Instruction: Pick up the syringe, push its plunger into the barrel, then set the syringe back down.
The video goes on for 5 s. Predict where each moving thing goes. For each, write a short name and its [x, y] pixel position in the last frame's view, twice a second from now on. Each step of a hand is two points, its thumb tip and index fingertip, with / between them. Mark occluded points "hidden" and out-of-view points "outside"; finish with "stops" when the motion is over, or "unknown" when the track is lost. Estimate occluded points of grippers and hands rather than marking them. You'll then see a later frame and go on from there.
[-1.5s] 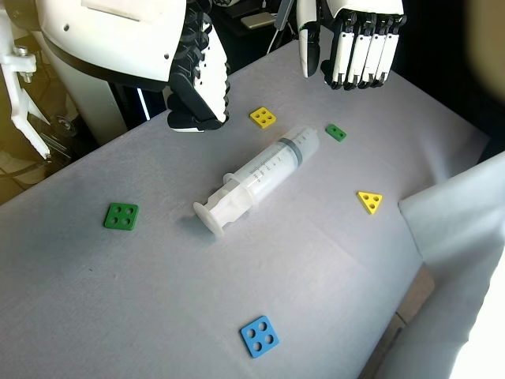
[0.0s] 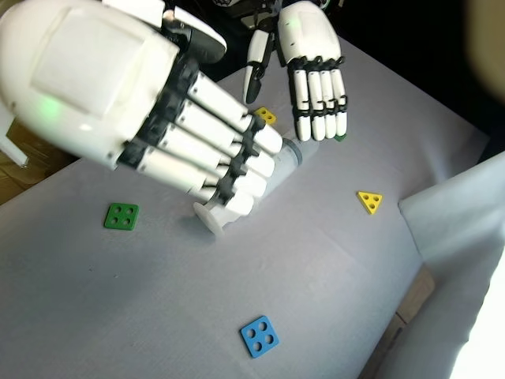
large clear plastic syringe: [260, 178] [260, 178] [260, 178] [260, 177] [258, 176] [257, 176] [253, 174] [248, 169] [262, 166] [267, 161] [270, 159]
left robot hand: [225, 52]/[280, 146] [226, 54]/[280, 151] [228, 57]/[280, 156] [229, 53]/[278, 161] [231, 46]/[276, 167] [231, 47]/[279, 159] [213, 121]/[233, 229] [193, 170]/[199, 258] [187, 181]/[193, 251] [196, 181]/[199, 243] [226, 169]/[222, 236]
right robot hand: [249, 102]/[304, 140] [245, 114]/[293, 160] [241, 126]/[283, 180] [240, 137]/[278, 194] [240, 149]/[278, 204] [240, 156]/[273, 203] [237, 159]/[266, 198] [232, 156]/[259, 196] [247, 150]/[275, 196] [252, 144]/[280, 194] [256, 143]/[285, 194]

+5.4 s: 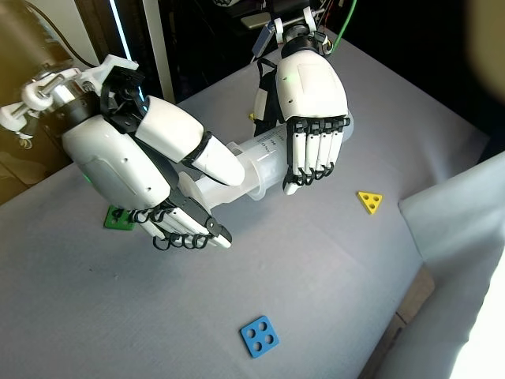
large clear plastic syringe: [274, 157] [286, 154] [299, 151] [298, 150] [290, 151] [284, 151] [268, 153] [260, 156] [256, 158] [258, 173] [258, 182]
left robot hand: [243, 178]/[230, 242] [279, 178]/[261, 240] [312, 174]/[290, 232] [321, 168]/[300, 229] [316, 175]/[294, 242] [236, 185]/[233, 267] [225, 124]/[272, 218] [220, 92]/[268, 162] [216, 71]/[266, 125] [216, 70]/[267, 118] [217, 71]/[271, 115]
right robot hand: [260, 143]/[289, 193] [266, 141]/[297, 192] [269, 141]/[302, 192] [267, 141]/[298, 192] [259, 141]/[286, 193] [255, 142]/[281, 193] [244, 146]/[263, 193] [238, 148]/[254, 192] [232, 150]/[249, 196] [215, 148]/[252, 203] [222, 137]/[261, 198]

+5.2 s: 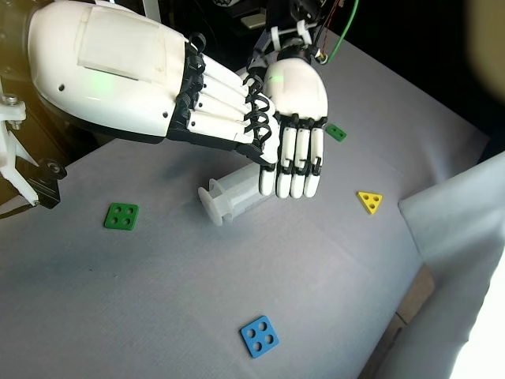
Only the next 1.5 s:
left robot hand: [217, 71]/[272, 114] [203, 74]/[245, 109] [189, 77]/[219, 103] [178, 79]/[197, 99]
right robot hand: [233, 130]/[266, 194] [241, 99]/[261, 146] [250, 68]/[255, 98] [256, 43]/[251, 60]

